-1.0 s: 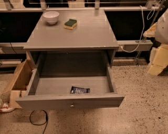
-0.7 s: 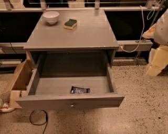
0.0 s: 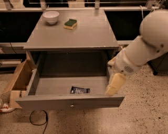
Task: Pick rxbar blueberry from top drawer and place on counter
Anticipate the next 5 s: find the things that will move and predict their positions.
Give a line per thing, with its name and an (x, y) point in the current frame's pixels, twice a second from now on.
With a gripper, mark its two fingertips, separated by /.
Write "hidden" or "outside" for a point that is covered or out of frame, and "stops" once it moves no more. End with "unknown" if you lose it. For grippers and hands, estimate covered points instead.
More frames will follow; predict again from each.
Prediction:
robot gripper with yellow fingers: (107, 95)/(108, 63) (92, 97)/(97, 67) (90, 95)/(95, 65) (86, 93)/(92, 63) (81, 88)/(88, 60) (78, 88)/(85, 63) (76, 89)/(82, 66) (73, 93)/(79, 73) (73, 94)/(78, 76) (76, 95)/(81, 80) (80, 94)/(82, 85)

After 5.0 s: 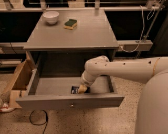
dark blue rxbar snack bar: (81, 90) (82, 88) (84, 82) (87, 74) (94, 64) (94, 60) (93, 47) (92, 38) (90, 28) (90, 31) (90, 34)
robot gripper with yellow fingers: (80, 94)/(82, 85) (80, 91)/(82, 83) (81, 85)/(83, 77) (84, 77)/(86, 68) (90, 68)/(92, 58) (90, 64)/(92, 54) (90, 51)/(93, 40) (88, 41)/(91, 32) (86, 31)/(90, 25) (86, 31)/(91, 21) (86, 31)/(93, 18)

